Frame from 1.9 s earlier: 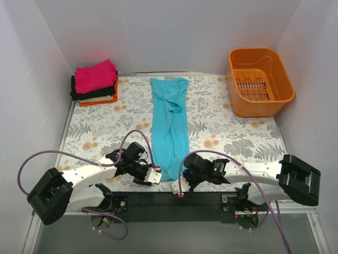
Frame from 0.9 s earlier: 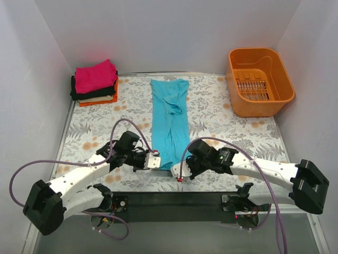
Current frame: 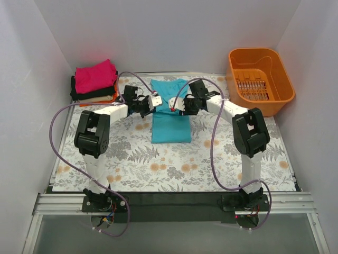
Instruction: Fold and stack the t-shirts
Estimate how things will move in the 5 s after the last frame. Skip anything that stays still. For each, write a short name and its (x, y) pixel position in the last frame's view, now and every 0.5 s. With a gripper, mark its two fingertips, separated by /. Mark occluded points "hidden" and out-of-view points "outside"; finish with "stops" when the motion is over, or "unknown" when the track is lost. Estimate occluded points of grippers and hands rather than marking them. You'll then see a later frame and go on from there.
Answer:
teal t-shirt: (171, 112) (171, 112) (171, 112) (170, 115) (168, 124) (166, 131) (168, 127) (168, 126) stops
robot's left gripper: (155, 110)/(156, 112) (149, 114)/(151, 121) (155, 137)/(156, 147) (157, 139)/(157, 142) (156, 149)/(156, 151) (153, 138)/(153, 140) (151, 113)/(151, 115) (150, 110)/(150, 111) (146, 105)/(151, 108) (153, 120)/(155, 119) (124, 100)/(131, 98)
robot's right gripper: (186, 114)/(185, 106) (192, 115)/(191, 102) (189, 147)/(186, 135) (186, 138)/(185, 136) (183, 145)/(183, 144) (182, 134)/(182, 132) (184, 113)/(184, 111) (180, 109)/(180, 105) (182, 102)/(185, 93) (178, 121)/(181, 116) (172, 109)/(178, 100)

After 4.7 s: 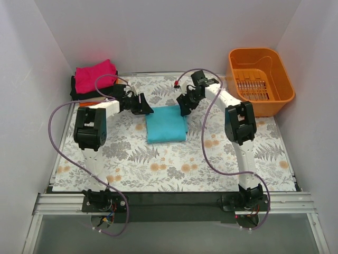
teal t-shirt: (166, 124) (166, 124) (166, 124) (166, 124) (165, 123) (163, 122) (163, 121) (155, 111) (133, 94) (120, 70) (101, 70)
robot's left gripper: (149, 112)/(153, 111) (100, 102)/(109, 97) (99, 120)/(108, 111) (111, 131)/(119, 122) (140, 132)/(149, 125) (150, 128)/(157, 122) (155, 125)/(159, 121) (144, 116)/(146, 115) (121, 94)/(123, 94) (115, 67)/(118, 67) (90, 69)/(92, 69)
robot's right gripper: (181, 115)/(186, 109) (149, 107)/(155, 97) (146, 126)/(151, 118) (148, 120)/(149, 119) (147, 114)/(147, 114) (146, 113)/(147, 112) (147, 111)/(148, 110) (160, 98)/(172, 93) (173, 93)/(189, 86) (173, 97)/(189, 90) (172, 99)/(188, 91)

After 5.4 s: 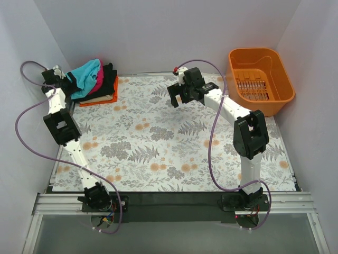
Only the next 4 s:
robot's left gripper: (75, 92)/(83, 87) (71, 87)/(83, 80) (72, 91)/(82, 78) (63, 91)/(73, 77) (77, 82)/(84, 79) (80, 78)/(88, 76) (85, 83)/(87, 83) (80, 64)/(81, 64) (64, 66)/(70, 63)
robot's right gripper: (172, 103)/(188, 96) (170, 106)/(185, 98) (170, 106)/(184, 98) (169, 106)/(184, 98) (169, 107)/(184, 98) (169, 107)/(184, 99) (170, 107)/(184, 99) (170, 109)/(185, 101) (172, 113)/(186, 104)

